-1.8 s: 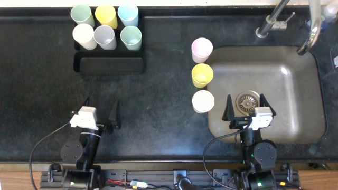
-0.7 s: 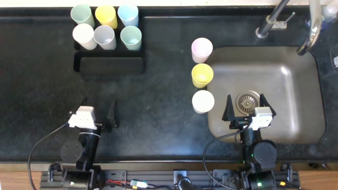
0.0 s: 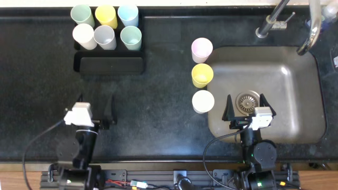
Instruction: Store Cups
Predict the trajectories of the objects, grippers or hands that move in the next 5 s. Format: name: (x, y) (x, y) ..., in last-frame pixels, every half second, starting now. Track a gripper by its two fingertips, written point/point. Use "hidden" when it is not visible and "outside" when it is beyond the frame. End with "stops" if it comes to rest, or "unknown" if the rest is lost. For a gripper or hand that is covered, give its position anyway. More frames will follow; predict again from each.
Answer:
pink cup: (202, 50) (202, 50) (202, 50) (202, 50) (202, 50) (203, 50) (183, 33) (124, 38) (81, 53) (85, 54) (85, 56)
left gripper: (82, 93)/(112, 94) (91, 40)/(119, 46) (127, 44)/(146, 44) (164, 48)/(173, 42) (201, 52)/(200, 40) (201, 46)/(201, 41) (180, 32)/(180, 27) (121, 38)/(121, 32) (79, 51)/(79, 46) (83, 50)/(83, 46) (83, 52)/(83, 47)

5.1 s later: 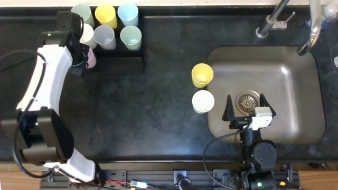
yellow cup: (202, 75) (202, 75) (202, 75) (202, 75) (202, 75) (204, 73) (158, 46) (111, 50) (104, 54) (105, 56) (107, 56)
left gripper: (83, 52)/(83, 47) (84, 57)/(84, 45) (103, 51)/(101, 30) (185, 69)/(183, 52) (201, 76)/(200, 61) (202, 71)/(202, 64) (155, 45)/(154, 39) (110, 49)/(110, 44) (103, 51)/(104, 46) (105, 53)/(105, 47) (106, 52)/(107, 47)

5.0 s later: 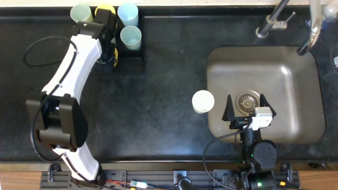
left gripper: (106, 52)/(107, 47) (103, 53)/(104, 47) (103, 57)/(104, 46) (102, 56)/(104, 41) (74, 1)/(106, 5) (62, 53)/(97, 54) (68, 85)/(102, 85) (80, 95)/(111, 96) (84, 97)/(114, 98) stops

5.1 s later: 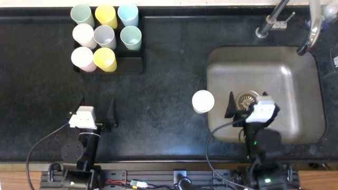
white cup: (203, 102) (203, 102) (203, 102) (195, 86) (184, 66) (174, 45) (142, 58) (137, 56) (133, 58) stops
right gripper: (231, 91)/(265, 92) (215, 93)/(244, 94) (207, 99)/(231, 100) (200, 85)/(217, 86) (192, 67)/(203, 67) (185, 48)/(189, 48) (147, 57)/(151, 56) (141, 57)/(145, 55) (137, 58)/(141, 56) (136, 59)/(140, 57) (136, 60)/(143, 57)

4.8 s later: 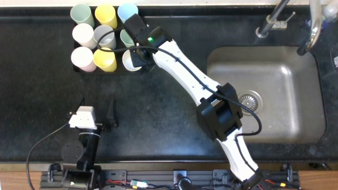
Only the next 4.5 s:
right gripper: (137, 60)/(140, 58) (134, 60)/(147, 55) (171, 78)/(194, 70) (208, 95)/(241, 85) (223, 99)/(259, 91) (225, 94)/(257, 91) stops

